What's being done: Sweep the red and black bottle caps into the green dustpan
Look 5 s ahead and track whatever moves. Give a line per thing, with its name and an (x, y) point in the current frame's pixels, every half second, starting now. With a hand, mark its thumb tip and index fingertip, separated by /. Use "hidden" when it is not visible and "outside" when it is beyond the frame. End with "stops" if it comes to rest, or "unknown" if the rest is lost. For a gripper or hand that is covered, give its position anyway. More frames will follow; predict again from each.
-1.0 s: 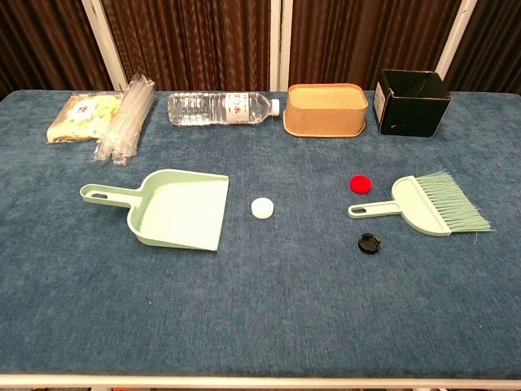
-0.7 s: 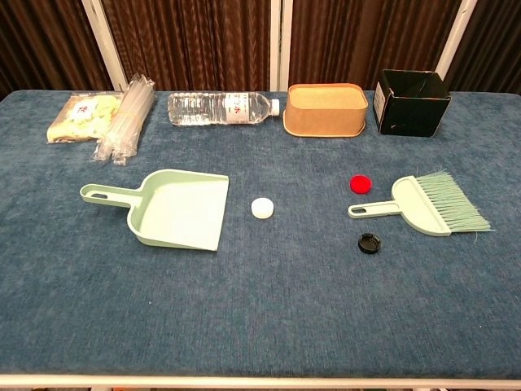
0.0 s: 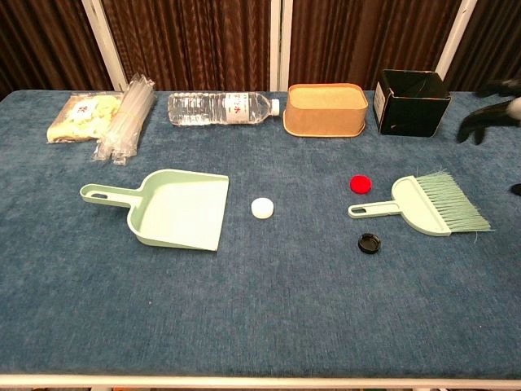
green hand broom: (427, 206) (427, 206) (427, 206) (427, 206) (429, 199) (442, 153) (468, 105) (482, 111) (476, 122) (456, 143) (398, 157)
left robot hand: outside outside outside outside outside outside (34, 176)/(53, 149) (103, 208)/(112, 185) (110, 204)/(113, 186) (113, 200)/(114, 183) (116, 195)/(116, 177)
right robot hand: (511, 189)/(460, 140) (416, 215)/(380, 181) (393, 221)/(370, 198) (387, 219)/(367, 199) (388, 208)/(376, 192) (405, 150)/(395, 131) (438, 86)/(433, 67) (452, 92)/(446, 73) (447, 104)/(440, 85) (426, 125)/(419, 107) (372, 140)/(365, 123)

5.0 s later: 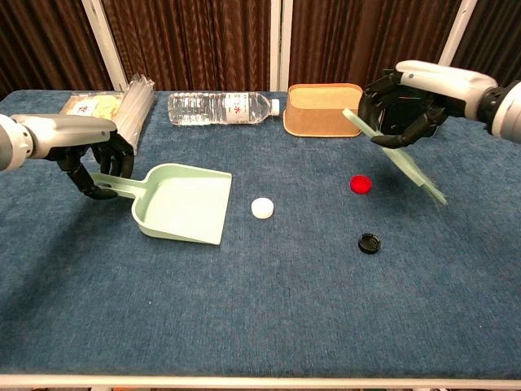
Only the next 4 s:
green hand broom: (398, 157) (327, 178) (339, 170) (383, 198) (343, 210) (294, 198) (264, 187) (300, 167) (400, 175)
green dustpan: (173, 202) (186, 203) (197, 206) (205, 207) (212, 209) (225, 211) (241, 213) (240, 210) (235, 209)
red bottle cap: (361, 184) (328, 193) (304, 203) (299, 205) (299, 205) hidden (259, 207) (254, 203) (250, 201)
black bottle cap: (369, 244) (369, 244) (369, 244) (368, 243) (355, 243) (309, 242) (281, 243) (265, 238) (262, 235)
white bottle cap: (262, 208) (262, 208) (263, 208) (266, 208) (268, 208) (271, 211) (265, 221) (260, 220) (259, 217)
left robot hand: (116, 195)/(116, 177) (129, 195)/(130, 178) (140, 195)/(141, 177) (149, 195)/(149, 176) (156, 197)/(156, 179) (168, 199)/(168, 180) (184, 198)/(183, 179) (181, 189)/(184, 173) (127, 149)/(134, 132)
right robot hand: (372, 140)/(365, 123) (301, 163)/(291, 145) (320, 149)/(311, 129) (361, 177)/(354, 158) (318, 190)/(312, 171) (269, 176)/(264, 157) (243, 158)/(240, 138) (279, 142)/(275, 122) (367, 171)/(356, 152)

